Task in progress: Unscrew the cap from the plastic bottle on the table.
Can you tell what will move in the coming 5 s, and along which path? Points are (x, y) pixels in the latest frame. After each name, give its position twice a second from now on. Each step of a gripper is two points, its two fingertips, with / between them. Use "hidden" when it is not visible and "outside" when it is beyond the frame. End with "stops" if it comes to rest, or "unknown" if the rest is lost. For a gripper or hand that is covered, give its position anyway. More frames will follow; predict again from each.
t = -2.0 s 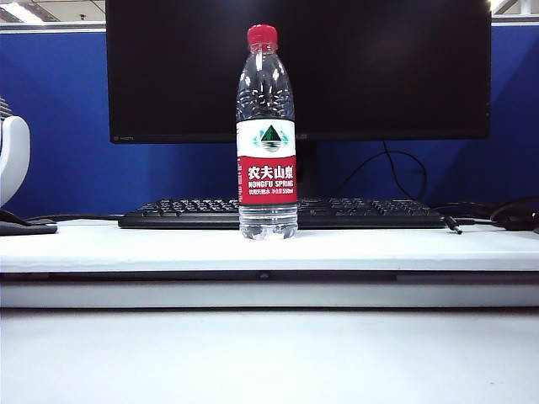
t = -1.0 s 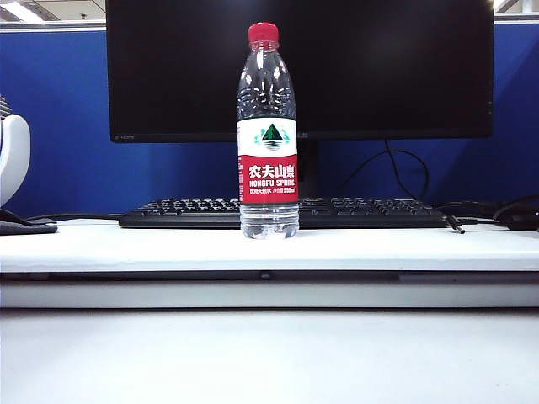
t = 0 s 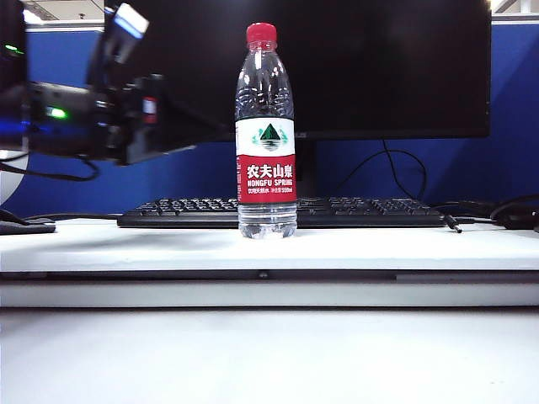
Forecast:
clear plastic water bottle with red and white label: (266, 136) (280, 135) (288, 135) (294, 134) (299, 134) (314, 131) (323, 130) (327, 130) (327, 130) (328, 130) (334, 128)
red bottle cap: (262, 35) (275, 31) (284, 30) (289, 29) (294, 28) (309, 21) (318, 17) (321, 16) (321, 16) (324, 17) (340, 11)
robot's left gripper: (195, 140)/(221, 131) (260, 151)/(294, 143) (281, 169)/(320, 163) (308, 145)/(350, 137) (307, 132)/(340, 126) (317, 130)/(347, 124) (337, 127)/(368, 120) (337, 127)/(368, 120) (338, 127)/(369, 120) (338, 130)/(369, 122) (346, 129)/(376, 123)
robot's right gripper: outside outside outside outside outside outside outside/(361, 6) outside/(330, 20) (299, 5)/(325, 16) (307, 11)/(328, 20) outside/(341, 15)

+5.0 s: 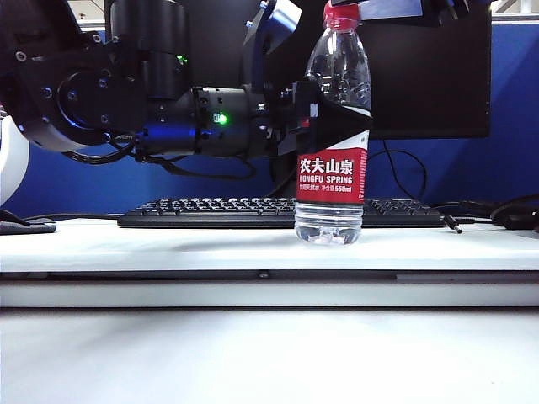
red bottle cap: (341, 11) (323, 7) (326, 8) (326, 8) (328, 8) (334, 8) (337, 2) (322, 0) (328, 0) stops
robot's left gripper: (347, 129)/(376, 123) (348, 130)/(377, 124) (348, 131)/(377, 125) (348, 131)/(377, 125) (349, 131)/(378, 124) (350, 130)/(379, 124) (354, 129)/(383, 123) stops
robot's right gripper: outside/(341, 14) outside/(328, 13) outside outside/(348, 6) (298, 0)/(327, 10) (313, 2)/(338, 13) outside/(326, 3) outside outside/(326, 1) outside outside

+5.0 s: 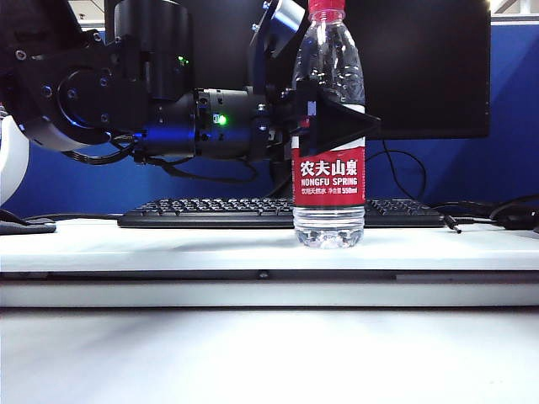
robot's right gripper: outside outside/(342, 2) outside/(337, 2) outside/(330, 6) outside/(347, 13) outside/(320, 1) outside/(331, 18) outside outside outside outside

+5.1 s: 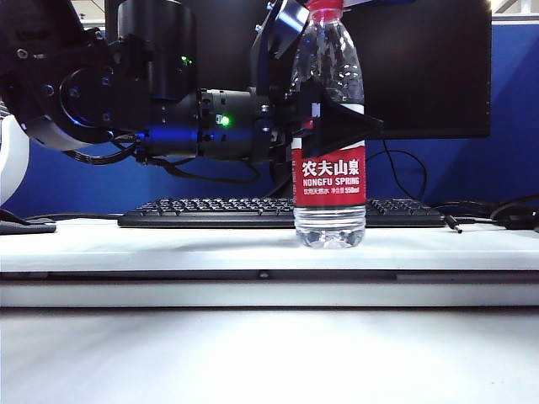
red bottle cap: (324, 2) (320, 3) (322, 0) (327, 1) (332, 0) (330, 0) (332, 34) (346, 136) (358, 223) (355, 226) (353, 227)
robot's left gripper: (358, 134)/(387, 127) (356, 135)/(385, 128) (359, 134)/(387, 128) (361, 135)/(389, 128) (365, 133)/(393, 127) (364, 136)/(391, 129) (362, 137)/(390, 130) (361, 138)/(389, 131) (357, 139)/(386, 133) (345, 141)/(376, 137) (339, 150)/(378, 147)
robot's right gripper: outside outside outside outside outside outside outside/(338, 40) outside outside outside outside

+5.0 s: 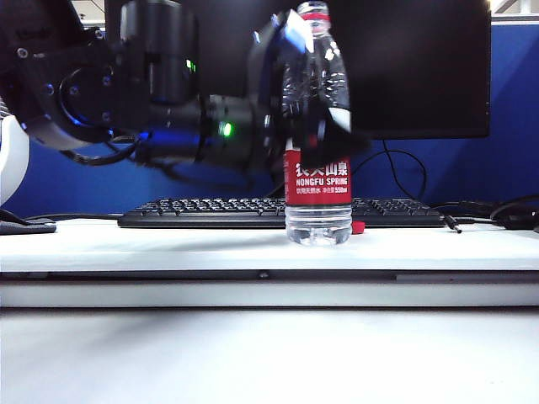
robot's left gripper: (342, 144)/(376, 141) (336, 164)/(381, 162) (327, 163)/(375, 161) (318, 132)/(363, 120) (313, 90)/(358, 74) (307, 32)/(353, 10) outside outside outside outside (3, 153)/(4, 150)

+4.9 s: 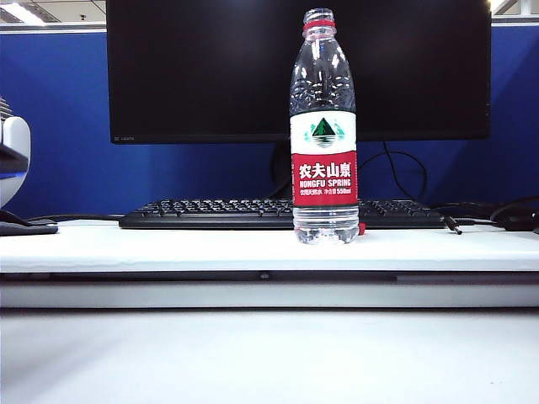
robot's left gripper: (4, 148)/(6, 145) (2, 155)/(4, 152) outside outside outside outside outside stops

